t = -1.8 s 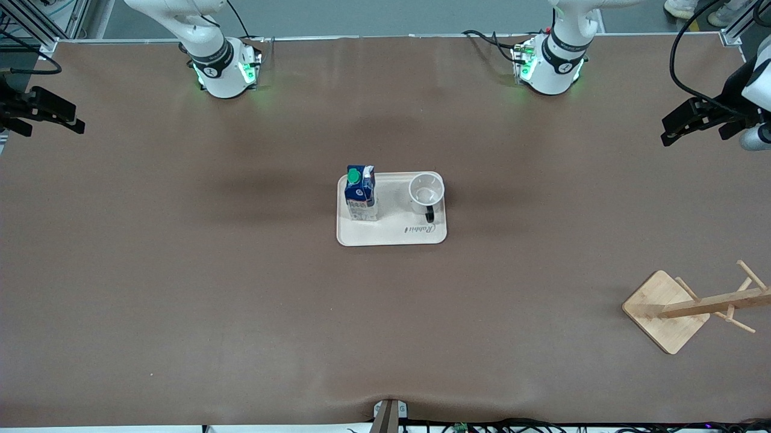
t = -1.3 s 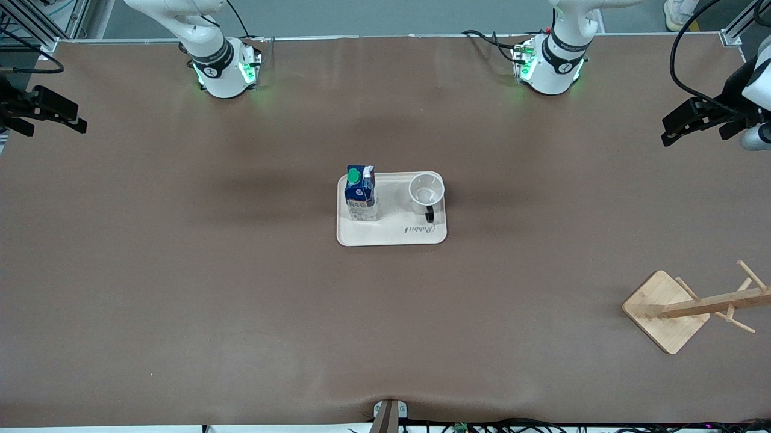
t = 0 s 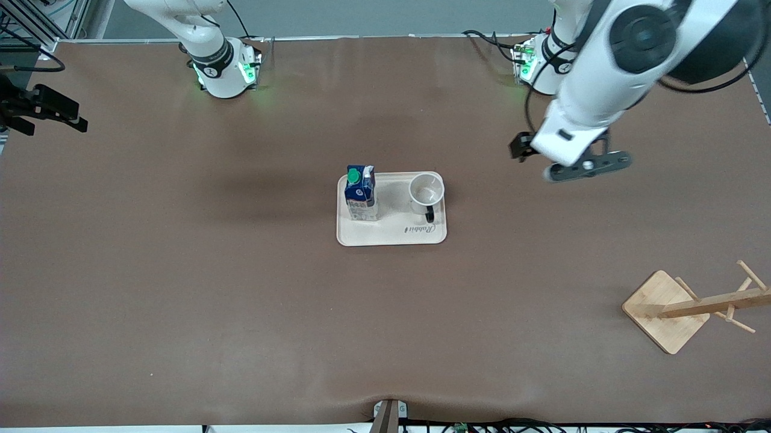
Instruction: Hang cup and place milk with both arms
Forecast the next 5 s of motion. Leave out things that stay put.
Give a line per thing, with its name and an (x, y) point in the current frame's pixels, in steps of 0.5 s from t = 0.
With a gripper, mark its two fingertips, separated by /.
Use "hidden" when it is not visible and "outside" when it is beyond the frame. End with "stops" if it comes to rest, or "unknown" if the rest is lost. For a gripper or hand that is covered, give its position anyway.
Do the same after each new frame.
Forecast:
white smiley mug: (426, 194) (426, 194) (426, 195) (424, 196) (423, 198) (423, 214) (466, 231) (536, 241) (609, 243) (678, 239) (711, 237)
robot's left gripper: (522, 157)/(566, 149) (453, 172)/(490, 163) (434, 179)/(467, 172) (430, 190)/(453, 186) (435, 192)/(440, 191) (436, 210)/(438, 210) (485, 228)/(487, 228) (561, 241)/(564, 242) (640, 248)/(643, 249) (701, 248)/(704, 249) (743, 248)/(746, 249)
robot's right gripper: (36, 131)/(85, 128) (34, 131)/(83, 128) (36, 133)/(85, 130) (63, 149)/(108, 145) (62, 149)/(107, 145) (114, 167)/(156, 159) (230, 194)/(267, 187) (301, 194)/(337, 192) (325, 182)/(361, 183) (340, 182)/(374, 183) (349, 189)/(371, 191)

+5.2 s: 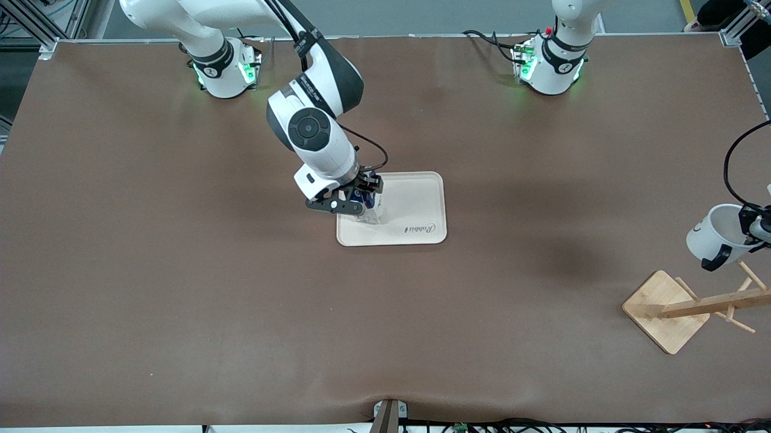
blue and white milk carton: (365, 197) (313, 194) (202, 206) (179, 212) (159, 216) stops
white smiley mug: (719, 237) (736, 241) (740, 253) (732, 262) (726, 270) (725, 270) (722, 277) (720, 279) (725, 273) (722, 276) (721, 280)
robot's left gripper: (748, 247)/(751, 248) (767, 250)/(770, 252) (770, 264)/outside (749, 263)/outside (701, 235)/(751, 245) (667, 217)/(716, 217) (659, 206)/(707, 203) (656, 200)/(706, 197) (634, 171)/(689, 169) (649, 151)/(703, 148) (657, 142)/(711, 137)
robot's right gripper: (349, 189)/(368, 191) (297, 188)/(317, 192) (169, 202)/(188, 208) (112, 217)/(130, 220) (132, 215)/(150, 217) (133, 215)/(151, 217) (130, 216)/(147, 216) (130, 216)/(147, 216) (129, 215)/(149, 216) (123, 213)/(154, 214) (120, 211)/(153, 212)

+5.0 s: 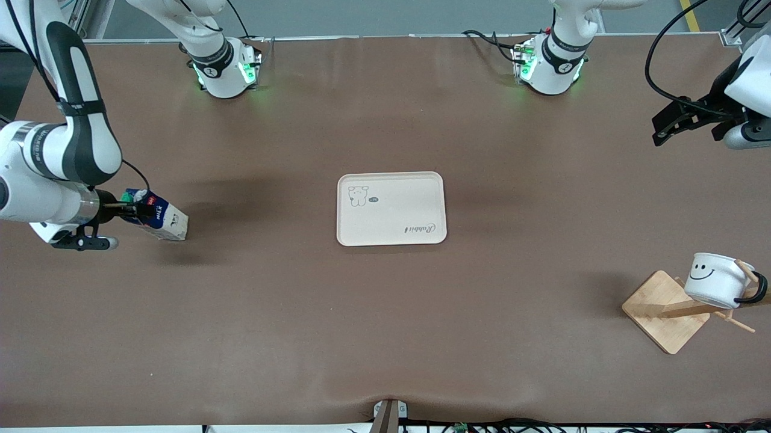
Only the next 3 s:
robot's left gripper: (657, 142)/(711, 137) (671, 138)/(725, 132) (675, 136)/(729, 128) (671, 135)/(726, 128) (661, 136)/(714, 130) (657, 140)/(710, 135) (657, 141)/(710, 136)
robot's right gripper: (118, 211)/(151, 212) (98, 217)/(134, 219) (64, 214)/(107, 213) (33, 169)/(81, 171) (36, 137)/(86, 138) (48, 133)/(98, 132) (47, 134)/(97, 133)

